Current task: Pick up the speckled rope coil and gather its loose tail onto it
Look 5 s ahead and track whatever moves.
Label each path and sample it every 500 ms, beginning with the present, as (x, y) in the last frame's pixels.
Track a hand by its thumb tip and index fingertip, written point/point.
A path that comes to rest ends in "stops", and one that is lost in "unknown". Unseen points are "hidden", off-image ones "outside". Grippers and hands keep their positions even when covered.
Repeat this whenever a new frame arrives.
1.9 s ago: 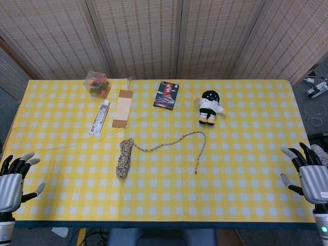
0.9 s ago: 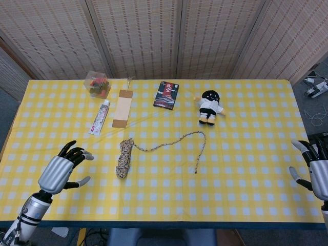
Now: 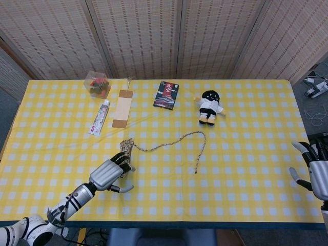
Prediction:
speckled rope coil: (126, 155) (126, 154) (118, 147) (117, 147) (117, 147) (117, 147) (117, 147) (117, 147) (117, 141) (116, 134) (119, 131)
left robot hand: (133, 187)/(134, 170) (131, 188)/(130, 171) (111, 174)/(105, 157) (105, 160)/(101, 143) (97, 157)/(102, 135) (107, 157)/(106, 138) (112, 153)/(107, 139) (113, 153)/(107, 139) (112, 151)/(107, 140) (114, 141)/(106, 134) (117, 139)/(109, 129)
right robot hand: (291, 168)/(292, 142) (290, 168)/(291, 142) (290, 168)/(291, 142) (289, 168)/(290, 141) (290, 168)/(292, 141) (292, 168)/(294, 142) (294, 169)/(296, 142) (294, 169)/(296, 142) (295, 168)/(297, 142) (291, 167)/(292, 140) (268, 163)/(263, 142)

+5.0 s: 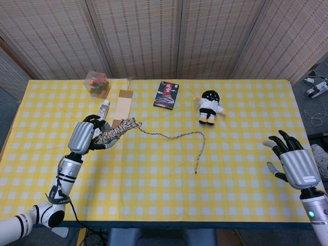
speckled rope coil: (119, 131) (118, 133) (114, 138) (116, 142) (115, 143) (115, 144) (114, 145) (114, 145) (114, 145) (108, 136) (105, 122)
left robot hand: (117, 139)/(109, 129) (116, 142)/(108, 132) (113, 147)/(106, 136) (114, 151)/(107, 139) (113, 152)/(105, 141) (113, 153)/(105, 142) (112, 154)/(105, 143) (112, 154)/(105, 143) (112, 154)/(105, 143) (107, 145)/(98, 134) (105, 130)/(96, 121)
right robot hand: (268, 163)/(263, 142) (241, 153)/(236, 140) (219, 150)/(215, 138) (204, 145)/(200, 134) (193, 140)/(190, 129) (186, 140)/(183, 129) (182, 139)/(180, 130) (182, 139)/(180, 132) (182, 139)/(180, 133) (181, 138)/(179, 133) (174, 138)/(171, 133)

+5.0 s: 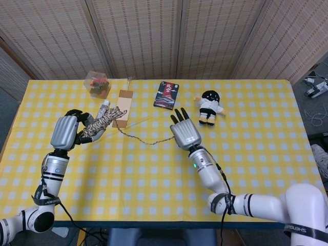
speckled rope coil: (104, 122) (121, 122) (139, 138) (155, 153) (146, 144) (135, 130) (120, 112) (110, 106) (122, 124) (135, 144) (147, 157)
left robot hand: (104, 130)/(94, 121) (122, 129)/(113, 121) (142, 144)/(136, 133) (157, 161)/(151, 149) (144, 154)/(139, 140) (132, 141)/(126, 128) (119, 122)/(111, 112) (111, 114)/(101, 106) (122, 132)/(113, 123) (137, 150)/(130, 138) (145, 165)/(142, 151)
right robot hand: (176, 138)/(173, 133) (156, 137)/(153, 131) (145, 132)/(142, 125) (153, 118)/(151, 112) (170, 121)/(168, 116) (176, 131)/(173, 126) (170, 146)/(167, 141) (157, 154)/(154, 150) (144, 147)/(140, 143) (136, 141)/(132, 134) (144, 131)/(141, 125)

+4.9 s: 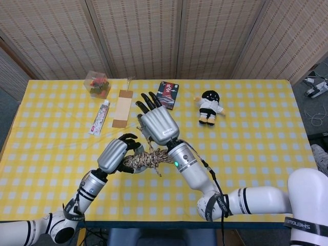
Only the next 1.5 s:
speckled rope coil: (148, 159) (143, 148) (137, 137) (131, 130)
left robot hand: (146, 167)/(143, 153) (141, 156)/(137, 141) (134, 145)/(129, 130) (128, 138)/(121, 124)
right robot hand: (143, 131)/(140, 125) (147, 133)/(144, 127) (150, 138)/(145, 124) (157, 142)/(146, 114)

